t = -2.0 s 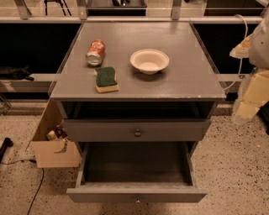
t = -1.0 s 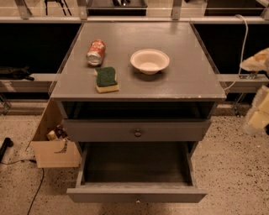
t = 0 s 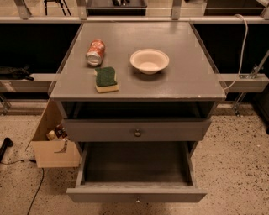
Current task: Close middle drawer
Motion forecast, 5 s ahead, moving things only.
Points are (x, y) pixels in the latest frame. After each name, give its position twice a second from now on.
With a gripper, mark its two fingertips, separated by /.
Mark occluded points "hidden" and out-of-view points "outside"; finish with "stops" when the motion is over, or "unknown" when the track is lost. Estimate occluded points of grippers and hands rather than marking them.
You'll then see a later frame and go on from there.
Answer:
robot gripper: outside outside outside (237, 194)/(244, 131) (219, 189)/(233, 135) (207, 185)/(225, 137) (194, 181)/(217, 139) (180, 192)/(208, 157) (173, 204)/(204, 171) (162, 205)/(193, 181) (155, 205)/(188, 188)

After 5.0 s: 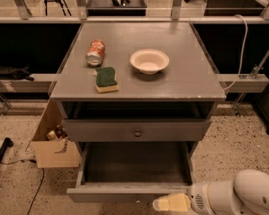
robot gripper: (155, 205)/(188, 188) (155, 205)/(188, 189) (155, 206)/(188, 188) (154, 208)/(188, 187) (153, 210)/(186, 190) (151, 212)/(182, 195) (149, 213)/(178, 200) (146, 213)/(175, 201) (142, 213)/(172, 203) (140, 213)/(169, 202) (137, 208)/(166, 197)

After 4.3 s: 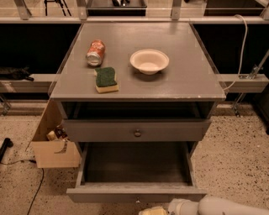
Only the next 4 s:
gray drawer with metal knob: (137, 170) (137, 168) (137, 165) (137, 163) (137, 163) (137, 162) (137, 159) (137, 157) (137, 150)
robot gripper: (140, 213)/(170, 203) (138, 209)/(167, 199) (135, 204)/(164, 194) (134, 202)/(162, 192) (137, 206)/(164, 196) (134, 203)/(161, 193) (134, 198)/(159, 188) (138, 191)/(162, 183) (140, 181)/(164, 174)

